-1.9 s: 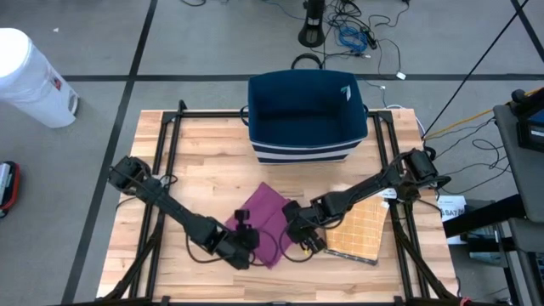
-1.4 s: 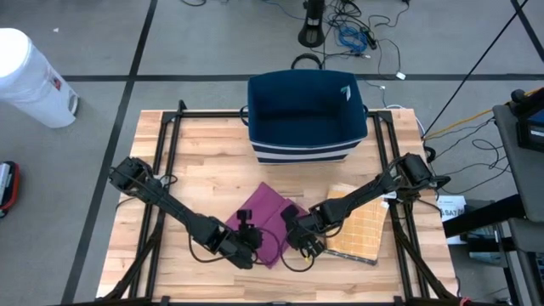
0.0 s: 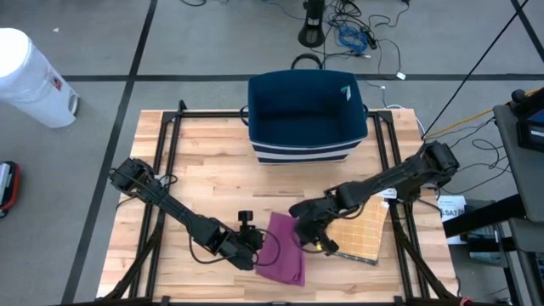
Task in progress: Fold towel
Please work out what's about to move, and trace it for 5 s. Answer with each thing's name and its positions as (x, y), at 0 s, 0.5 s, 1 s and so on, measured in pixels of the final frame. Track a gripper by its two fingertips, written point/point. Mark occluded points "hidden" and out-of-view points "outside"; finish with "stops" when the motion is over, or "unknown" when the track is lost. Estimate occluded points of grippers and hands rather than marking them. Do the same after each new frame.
robot's left gripper: (264, 234)/(264, 240) (267, 234)/(267, 240) (274, 241)/(274, 247) stops
robot's right gripper: (300, 245)/(300, 245) (300, 248)/(300, 248) (296, 247)/(296, 247) (292, 246)/(292, 246) (281, 238)/(275, 229) (288, 233)/(281, 222) (302, 240)/(296, 228) (304, 248)/(300, 236) (298, 251)/(295, 238) (300, 249)/(298, 237) (300, 243)/(298, 236)

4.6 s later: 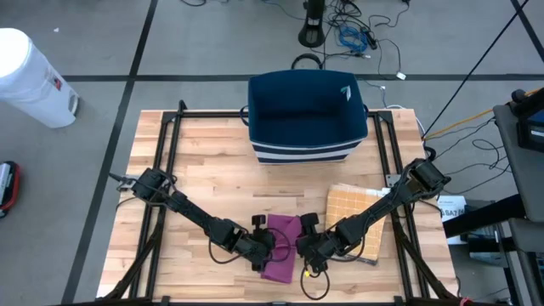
robot's left gripper: (274, 240)/(274, 245) (274, 240)/(274, 246) (274, 241)/(273, 246) (270, 239)/(270, 245) (257, 240)/(257, 246) (255, 244)/(254, 250) (257, 245)/(256, 251) (261, 251)/(260, 257) (264, 251)/(263, 257) (266, 252)/(265, 258) (273, 242)/(273, 248)
robot's right gripper: (300, 249)/(298, 237) (301, 241)/(300, 237) (299, 229)/(299, 228) (294, 218)/(294, 218) (286, 214)/(286, 214) (281, 209)/(276, 201) (289, 245)/(283, 234) (293, 264)/(286, 254) (288, 261)/(281, 252) (294, 258)/(288, 248) (321, 241)/(319, 229)

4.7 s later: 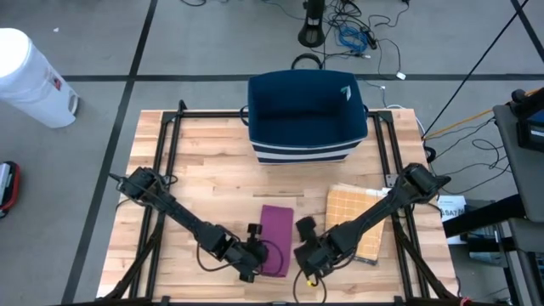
orange checked towel stack: (356, 224) (356, 224) (356, 224) (356, 225) (353, 227) (343, 230) (338, 230) (338, 230) (336, 230) (332, 230) (325, 229)
robot's left gripper: (269, 251)/(268, 257) (276, 237)/(276, 243) (278, 231)/(278, 236) (280, 232)/(279, 237) (278, 230)/(277, 236) (268, 226)/(268, 232) (271, 227)/(271, 233) (277, 232)/(276, 237) (278, 244)/(276, 250) (274, 248)/(271, 253) (269, 239)/(267, 244)
robot's right gripper: (304, 253)/(299, 242) (326, 241)/(325, 230) (336, 244)/(336, 232) (341, 241)/(343, 229) (333, 248)/(334, 236) (310, 247)/(310, 235) (316, 242)/(315, 231) (338, 247)/(338, 234) (350, 254)/(348, 242) (338, 255)/(335, 243) (319, 248)/(317, 236)

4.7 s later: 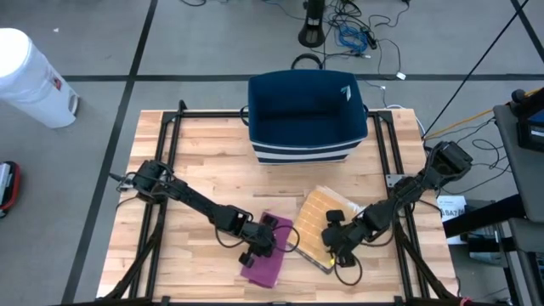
purple towel: (267, 250) (269, 247) (270, 245) (272, 242) (265, 242) (264, 237) (278, 219) (293, 208) (308, 209) (323, 209) (322, 210)
robot's left gripper: (271, 248)/(268, 252) (269, 239)/(267, 243) (275, 239)/(272, 244) (276, 237)/(273, 242) (273, 236)/(271, 241) (272, 230)/(270, 235) (265, 221)/(263, 227) stops
robot's right gripper: (328, 252)/(326, 240) (315, 255)/(310, 243) (303, 253)/(297, 242) (290, 258)/(283, 249) (276, 251)/(274, 249) (265, 239)/(265, 239) (273, 209)/(273, 209) (304, 182)/(304, 182) (317, 199)/(317, 199) (326, 220)/(326, 220) (327, 231)/(327, 220)

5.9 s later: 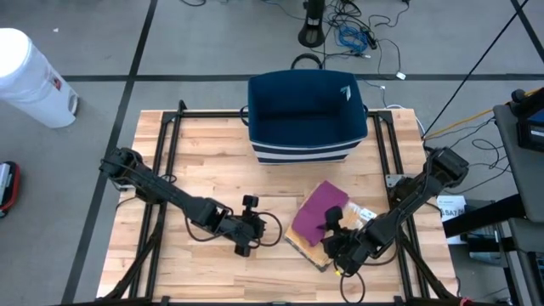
purple towel: (320, 212) (320, 211) (321, 211) (327, 216) stops
robot's left gripper: (266, 222)/(265, 228) (267, 221)/(266, 227) (267, 221)/(266, 227) (267, 221)/(266, 227) (268, 221)/(267, 227) (277, 229)/(276, 235) (297, 235)/(295, 241) (303, 234)/(301, 239) (297, 239)/(296, 245) stops
robot's right gripper: (319, 238)/(317, 227) (313, 230)/(313, 229) (316, 220)/(316, 220) (334, 235)/(334, 235) (334, 248)/(334, 243) (334, 245)/(333, 235) (332, 244)/(331, 234) (321, 252)/(320, 242) (316, 249)/(314, 239) (316, 245)/(315, 237) (312, 241)/(312, 241)

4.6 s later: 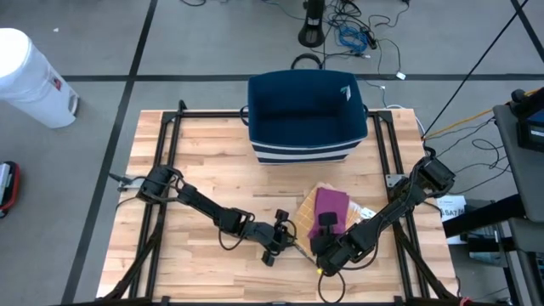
purple towel: (328, 219) (325, 217) (319, 217) (317, 219) (315, 221) (313, 224) (311, 224) (311, 224) (304, 220) (292, 209) (288, 205)
orange checked towel stack: (325, 227) (324, 226) (321, 226) (323, 226) (322, 227) (319, 229) (317, 229) (318, 229) (309, 227) (296, 217) (292, 213)
robot's left gripper: (297, 239)/(295, 245) (296, 240)/(294, 245) (294, 249)/(291, 254) (291, 252)/(289, 257) (289, 259)/(286, 264) (283, 261)/(280, 266) (277, 264)/(274, 269) (278, 261)/(276, 267) (279, 261)/(276, 266) (277, 263)/(275, 269) (283, 257)/(281, 262)
robot's right gripper: (316, 243)/(315, 237) (309, 239)/(309, 239) (294, 233)/(294, 233) (300, 246)/(300, 232) (320, 239)/(321, 227) (308, 253)/(308, 242) (304, 251)/(303, 241) (332, 255)/(329, 245) (309, 253)/(308, 243) (283, 245)/(282, 234) (293, 254)/(290, 242)

